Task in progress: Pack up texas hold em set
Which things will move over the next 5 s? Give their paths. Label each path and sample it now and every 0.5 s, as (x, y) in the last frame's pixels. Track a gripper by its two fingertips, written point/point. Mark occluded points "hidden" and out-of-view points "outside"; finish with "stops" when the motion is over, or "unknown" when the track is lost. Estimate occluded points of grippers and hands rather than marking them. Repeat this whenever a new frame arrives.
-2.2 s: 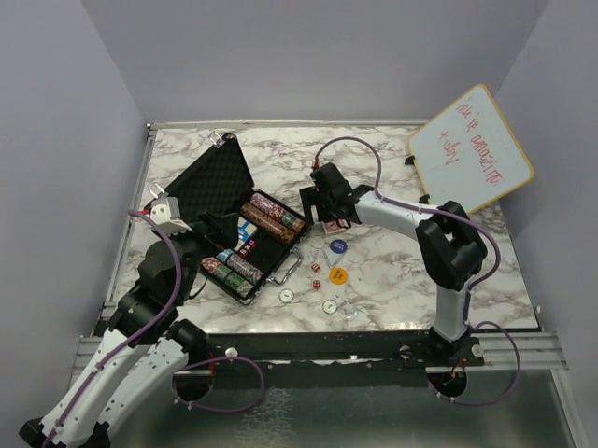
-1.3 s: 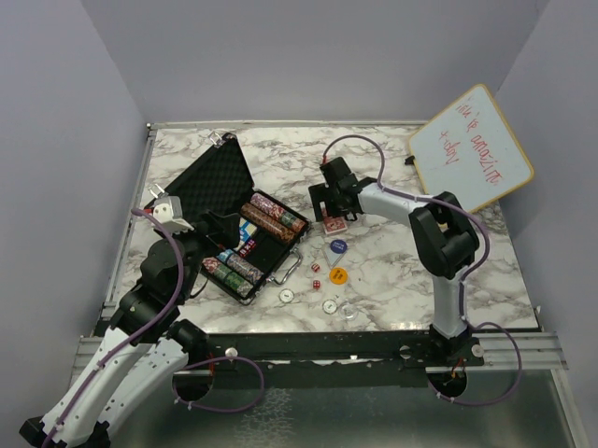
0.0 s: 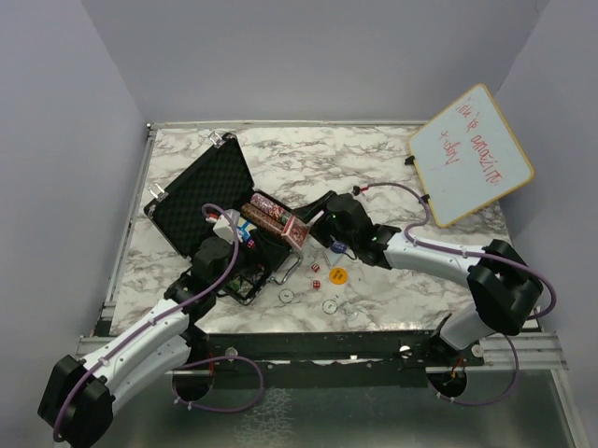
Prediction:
red playing card deck: (295, 232) (289, 235) (287, 235) (267, 228) (263, 242) (264, 245) (266, 248) stops
robot's left gripper: (266, 250)/(286, 248) (278, 239)/(289, 239) (285, 241)/(286, 241) (265, 235)/(267, 234) (261, 245)/(263, 244) (265, 246)/(266, 244) (266, 253)/(272, 246) (254, 255)/(269, 241) (248, 260)/(260, 251) (241, 254)/(255, 245) (250, 252)/(263, 246)
robot's right gripper: (295, 213)/(307, 228) (287, 218)/(296, 235) (287, 218)/(298, 238) (302, 205)/(320, 223) (306, 218)/(324, 233) (305, 216)/(323, 232) (305, 217)/(323, 233) (309, 221)/(325, 236) stops

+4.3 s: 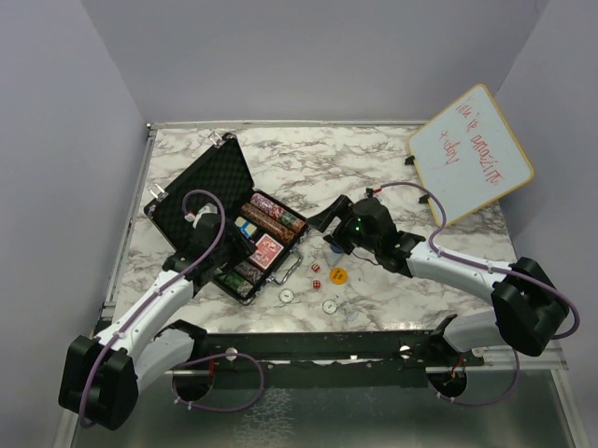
robot's left gripper: (242, 255)/(255, 246) (247, 252)/(260, 245) (249, 248)/(267, 240) (254, 245)/(263, 241) (246, 229)/(260, 223) (242, 230)/(258, 224) (241, 232)/(257, 227) (234, 233)/(251, 227) (213, 231)/(232, 223) (206, 235)/(226, 227) (205, 235)/(226, 227)
robot's right gripper: (308, 221)/(325, 236) (309, 221)/(326, 235) (314, 221)/(331, 235) (319, 222)/(336, 223) (310, 263)/(325, 256) (310, 270)/(318, 260) (310, 271)/(313, 265) (302, 262)/(304, 258) (258, 230)/(261, 227) (252, 233)/(255, 230) (255, 235)/(258, 232)

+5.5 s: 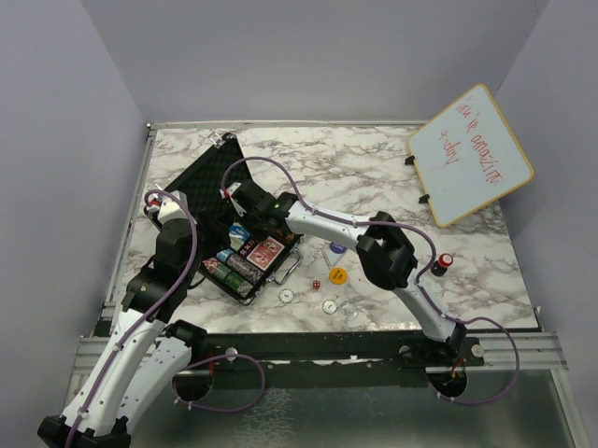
robot's right gripper: (254, 238)/(258, 234) (253, 241)/(260, 234) (252, 240)/(259, 233) (245, 238)/(259, 227) (242, 241)/(258, 229) (242, 246)/(258, 235) (241, 249)/(256, 238) (241, 248)/(256, 238) (241, 248)/(256, 238) (247, 239)/(264, 227) (276, 228)/(296, 219)

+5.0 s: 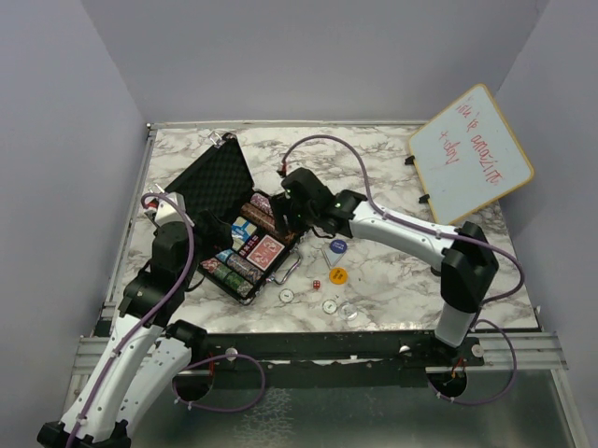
robot's right gripper: (277, 228)/(297, 219) (315, 266)/(329, 263) (310, 278)/(326, 274) (315, 282)/(324, 280) (317, 283)/(322, 282) (278, 246)/(282, 244) (255, 235)/(258, 232) (257, 237)/(260, 234) (259, 233)/(262, 230) (257, 235)/(263, 229) (254, 236)/(262, 228)

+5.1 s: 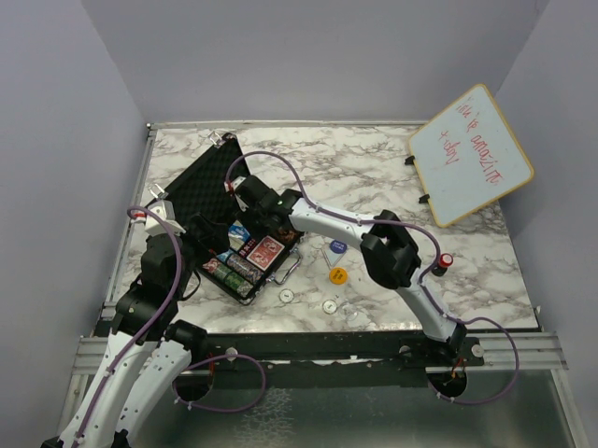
robot's left gripper: (196, 238)/(225, 225) (203, 237)/(233, 227) (243, 233)/(266, 230) (258, 222)/(276, 220) (257, 225)/(274, 224) (257, 228)/(275, 225) (260, 213)/(273, 214) (255, 235)/(269, 240) (258, 231)/(271, 236) stops
robot's right gripper: (254, 235)/(262, 227) (268, 216)/(279, 210) (316, 239)/(327, 237) (323, 248)/(334, 246) (325, 247)/(336, 245) (325, 247)/(336, 245) (325, 249)/(336, 247) stops

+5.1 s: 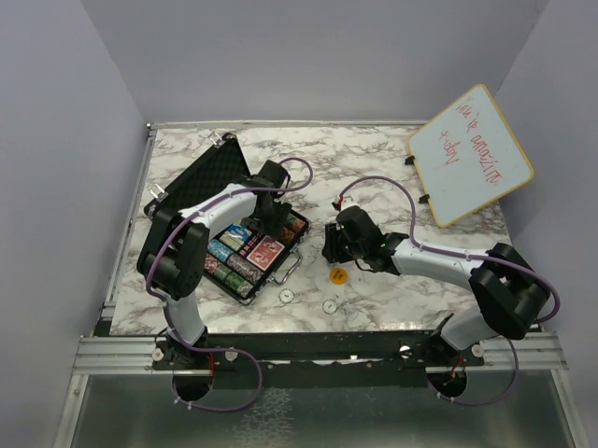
robot's left gripper: (256, 231)/(274, 238) (257, 227)/(269, 231) (257, 229)/(262, 230) (258, 230)/(261, 231) (256, 233)/(259, 234) (256, 226)/(260, 227) (244, 207)/(264, 210) (236, 202)/(266, 205) (233, 206)/(264, 209) stops
robot's right gripper: (324, 253)/(333, 250) (324, 253)/(333, 251) (324, 253)/(333, 251) (324, 253)/(333, 251) (324, 253)/(332, 251) (324, 253)/(333, 251) (332, 257)/(349, 254) stops

